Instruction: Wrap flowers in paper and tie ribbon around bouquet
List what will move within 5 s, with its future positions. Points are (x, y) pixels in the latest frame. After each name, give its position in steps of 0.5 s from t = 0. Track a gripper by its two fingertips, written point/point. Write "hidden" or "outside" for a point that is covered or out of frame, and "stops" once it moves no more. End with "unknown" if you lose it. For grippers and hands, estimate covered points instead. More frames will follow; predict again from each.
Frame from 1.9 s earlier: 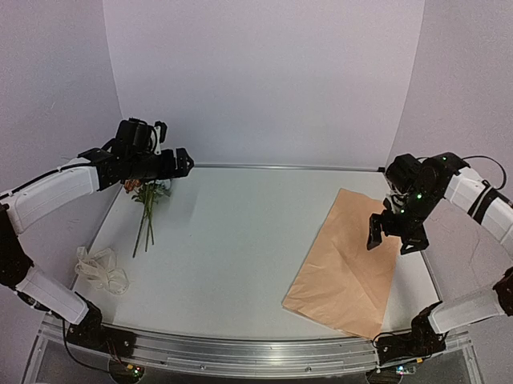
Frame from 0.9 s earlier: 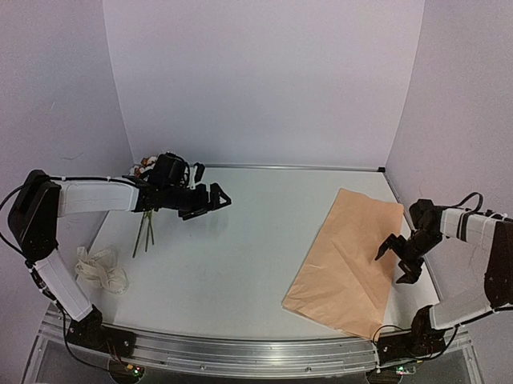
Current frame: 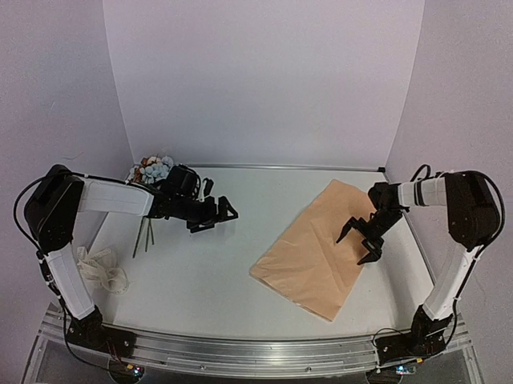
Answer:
peach wrapping paper: (318, 250) (308, 245) (306, 244) (295, 247) (284, 250) (259, 236) (244, 236) (247, 244) (253, 253) stops
left gripper: (238, 216)/(192, 232) (250, 228)/(206, 237) (268, 220)/(228, 226) (258, 233)/(234, 237) (248, 246)/(241, 249) (239, 211)/(234, 215) (261, 188)/(256, 191) (275, 200)/(270, 203) (286, 221)/(281, 222) (289, 221)/(284, 223) (283, 219)/(272, 222)
right gripper: (337, 242)/(358, 264) (333, 242)/(356, 263) (342, 236)/(360, 258) (328, 235)/(347, 254) (314, 234)/(333, 250) (289, 231)/(310, 247) (295, 236)/(317, 255) (299, 210)/(321, 231) (301, 176)/(323, 199) (304, 183)/(323, 199) (317, 202)/(329, 212)

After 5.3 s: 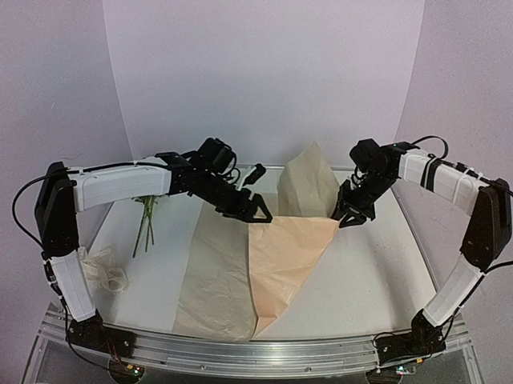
peach wrapping paper: (256, 254) (253, 254) (249, 255) (258, 259) (267, 257) (266, 251) (263, 247) stops
left gripper: (272, 219)/(253, 222) (253, 230)/(235, 232) (232, 242)/(213, 245) (233, 244)/(215, 246) (240, 228)/(222, 231) (245, 215)/(228, 218) (249, 207)/(231, 210) (244, 197)/(224, 201) (221, 186)/(197, 192) (174, 203)/(147, 211) (157, 209)/(135, 214)
right gripper: (333, 219)/(339, 226) (338, 237)/(350, 249) (344, 258)/(362, 275) (345, 272)/(363, 289) (345, 289)/(361, 301) (328, 293)/(344, 302) (311, 294)/(328, 301) (310, 286)/(329, 292) (315, 270)/(335, 272) (311, 275)/(327, 275) (306, 279)/(320, 278)

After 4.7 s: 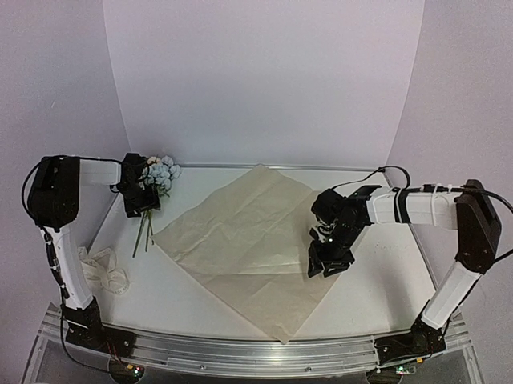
flower bouquet: (151, 194) (151, 194) (160, 188) (172, 179) (184, 170) (221, 177) (263, 189) (267, 198) stops
left gripper: (158, 209)/(131, 217) (156, 209)/(137, 213) (163, 202)/(148, 205) (173, 192)/(161, 194) (183, 183)/(174, 184) (220, 190)/(213, 192) (265, 204)/(257, 206) (270, 213)/(260, 215) (261, 209)/(238, 215) (236, 213)/(204, 221) (212, 217)/(179, 227)
right gripper: (309, 277)/(325, 276) (304, 280)/(317, 279) (300, 288)/(312, 287) (295, 298)/(307, 297) (291, 308)/(301, 307) (310, 295)/(325, 298) (337, 276)/(357, 284) (335, 282)/(357, 289) (333, 282)/(355, 286) (331, 302)/(353, 306) (318, 328)/(333, 333)

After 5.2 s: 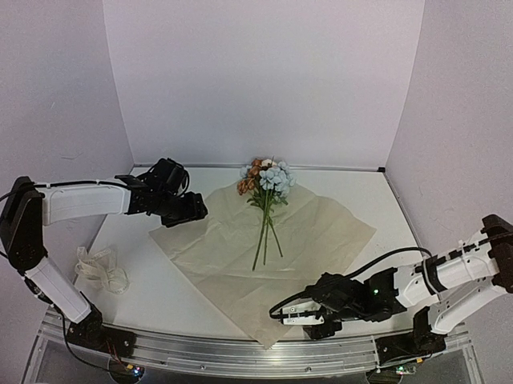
peach wrapping paper: (261, 252) (262, 250) (262, 242) (263, 234) stops
left gripper: (206, 215)/(173, 226) (204, 215)/(172, 226) (205, 211)/(171, 222) (212, 219)/(180, 228) (217, 237)/(189, 244) (211, 248)/(189, 253) (218, 253)/(201, 258) (226, 257)/(214, 262) (227, 264)/(218, 269) (221, 268)/(213, 273) (214, 270)/(205, 275)
right gripper: (306, 334)/(316, 338) (298, 330)/(304, 334) (287, 300)/(291, 303) (274, 259)/(280, 263) (272, 245)/(281, 253) (280, 236)/(298, 252) (294, 237)/(313, 247) (308, 241)/(327, 242) (308, 256)/(325, 253) (297, 267)/(312, 265) (304, 274)/(317, 272)

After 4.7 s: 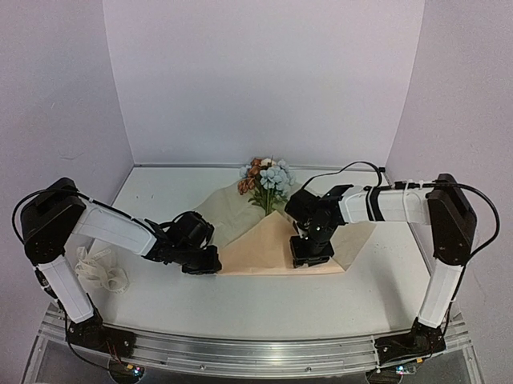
left gripper: (220, 269)/(212, 274) (211, 270)/(201, 275) (200, 266)/(190, 270) (196, 263)/(182, 269) (192, 260)/(174, 267) (191, 259)/(172, 266) (198, 260)/(181, 267) (204, 262)/(190, 267) (205, 263)/(193, 268) (204, 265)/(194, 269) (200, 269)/(193, 271)
right gripper: (295, 267)/(309, 266) (308, 277)/(321, 275) (315, 276)/(329, 275) (320, 277)/(338, 278) (325, 278)/(346, 280) (327, 279)/(350, 280) (326, 276)/(347, 277) (324, 274)/(343, 274) (323, 270)/(341, 269) (324, 270)/(339, 270) (328, 275)/(337, 275)

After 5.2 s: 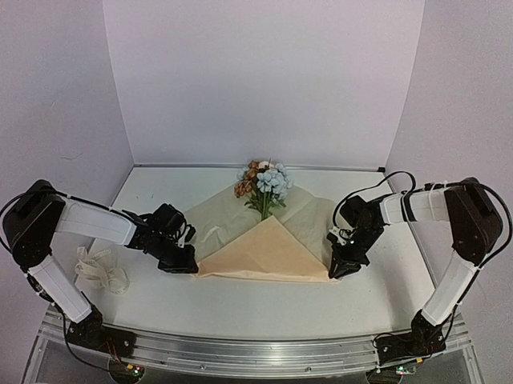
peach wrapping paper: (260, 238) (256, 245) (256, 245) (256, 245) (256, 245) (256, 245) (256, 245) (256, 245) (256, 245) (260, 250) (262, 253)
flower bouquet: (264, 203) (259, 210) (259, 210) (259, 210) (259, 210) (259, 210) (259, 210) (259, 210) (259, 210) (263, 214) (265, 217)
left gripper: (198, 270)/(191, 273) (192, 285)/(180, 287) (204, 253)/(188, 259) (263, 285)/(248, 289) (276, 286)/(261, 290) (277, 287)/(261, 291) (277, 287)/(262, 291) (278, 287)/(263, 291) (280, 286)/(265, 290) (288, 286)/(273, 290) (302, 294)/(286, 299)
right gripper: (330, 278)/(336, 278) (338, 296)/(345, 296) (340, 297)/(355, 300) (337, 282)/(350, 290) (340, 285)/(353, 294) (332, 283)/(345, 291) (328, 281)/(340, 291) (327, 279)/(334, 286) (332, 279)/(338, 286) (339, 281)/(345, 287) (344, 286)/(350, 291)

